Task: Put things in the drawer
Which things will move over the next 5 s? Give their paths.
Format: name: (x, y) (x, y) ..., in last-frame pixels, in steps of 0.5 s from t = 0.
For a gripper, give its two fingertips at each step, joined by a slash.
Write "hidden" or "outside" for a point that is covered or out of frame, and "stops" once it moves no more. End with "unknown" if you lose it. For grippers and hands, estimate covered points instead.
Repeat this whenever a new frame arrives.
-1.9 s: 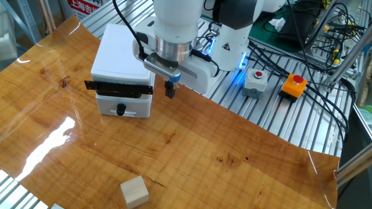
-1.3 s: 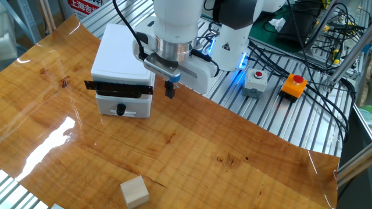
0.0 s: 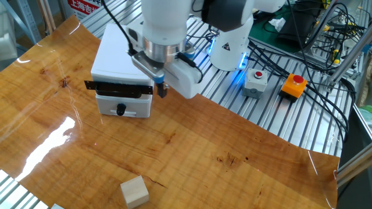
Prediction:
gripper: (162, 95)/(162, 95) (154, 96)/(154, 96) (148, 97)/(148, 97) (148, 97)/(148, 97) (148, 98)/(148, 98) (149, 98)/(149, 98) (146, 98)/(146, 98) (134, 98)/(134, 98) (122, 98)/(122, 98) (116, 99)/(116, 99) (116, 99)/(116, 99)

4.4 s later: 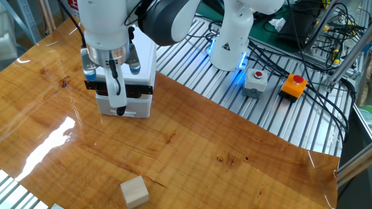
gripper: (117, 98)/(117, 98) (116, 99)/(116, 99) (116, 99)/(116, 99) (116, 99)/(116, 99) (116, 97)/(116, 100) (117, 90)/(117, 114) (118, 93)/(117, 116) stops

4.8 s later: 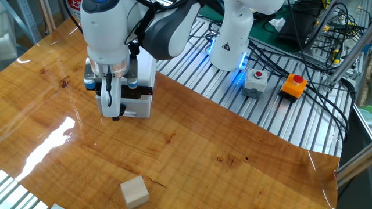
white drawer with black bar handle: (123, 70) (123, 71) (123, 72) (123, 73) (122, 74) (122, 76) (121, 78) (121, 79) stops
gripper: (118, 95)/(117, 118) (118, 96)/(117, 119) (118, 97)/(117, 120) (119, 98)/(117, 122) (119, 100)/(117, 123) (120, 102)/(118, 125) (120, 104)/(117, 128) (120, 105)/(117, 129) stops

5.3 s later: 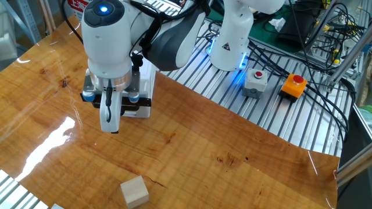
gripper: (118, 106)/(116, 131) (118, 106)/(116, 131) (118, 106)/(116, 131) (119, 107)/(116, 132) (119, 110)/(116, 136) (117, 114)/(114, 140) (118, 115)/(115, 142) (124, 119)/(124, 146) (126, 125)/(131, 153) (123, 130)/(132, 158) (126, 136)/(135, 165)

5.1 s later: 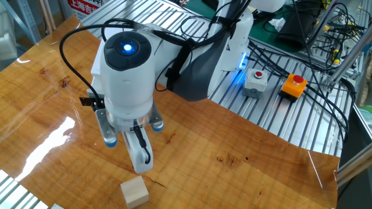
gripper: (126, 137)/(135, 164) (126, 136)/(136, 164) (126, 137)/(137, 164) (126, 138)/(138, 165) (129, 149)/(140, 176) (130, 159)/(141, 186) (131, 163)/(142, 190) (131, 166)/(142, 194) (131, 173)/(141, 200) (131, 175)/(142, 202) (131, 176)/(142, 203)

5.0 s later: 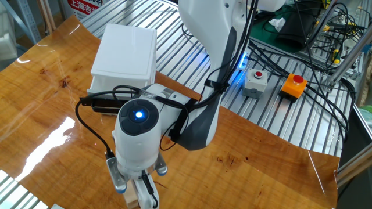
light wooden cube: (135, 192) (135, 192) (135, 192) (135, 192) (135, 192) (135, 190) (134, 183) (131, 173) (129, 164) (124, 148) (121, 143)
gripper: (131, 176)/(142, 203) (131, 178)/(142, 204) (130, 178)/(141, 205) (130, 178)/(141, 205) (130, 178)/(141, 205) (132, 181)/(140, 199) (132, 173)/(139, 191) (129, 159)/(136, 178) (129, 155)/(135, 173) (124, 136)/(129, 155) (121, 128)/(125, 146)

